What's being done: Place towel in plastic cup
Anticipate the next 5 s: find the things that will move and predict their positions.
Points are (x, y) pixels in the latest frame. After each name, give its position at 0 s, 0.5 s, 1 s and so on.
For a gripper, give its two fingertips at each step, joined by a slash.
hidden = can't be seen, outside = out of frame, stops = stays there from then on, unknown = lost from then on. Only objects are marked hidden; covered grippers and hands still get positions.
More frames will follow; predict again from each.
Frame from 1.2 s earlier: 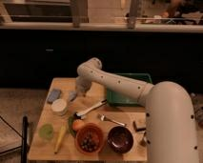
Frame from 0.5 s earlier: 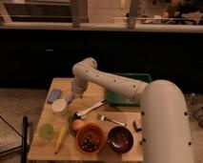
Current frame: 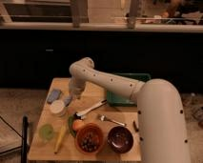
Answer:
blue-gray towel: (67, 101) (70, 99) (69, 95) (60, 98) (47, 104) (43, 115) (41, 124) (40, 128) (41, 129) (43, 129) (45, 129)
robot's right gripper: (73, 98)/(72, 97) (77, 96)/(76, 95) (76, 93)/(76, 92) (68, 93)/(67, 92) (54, 99)/(52, 98) (48, 110)/(46, 110) (46, 119)/(45, 119) (44, 122)/(41, 122) (53, 123)/(35, 124) (58, 122)/(32, 123) (58, 122)/(33, 123)

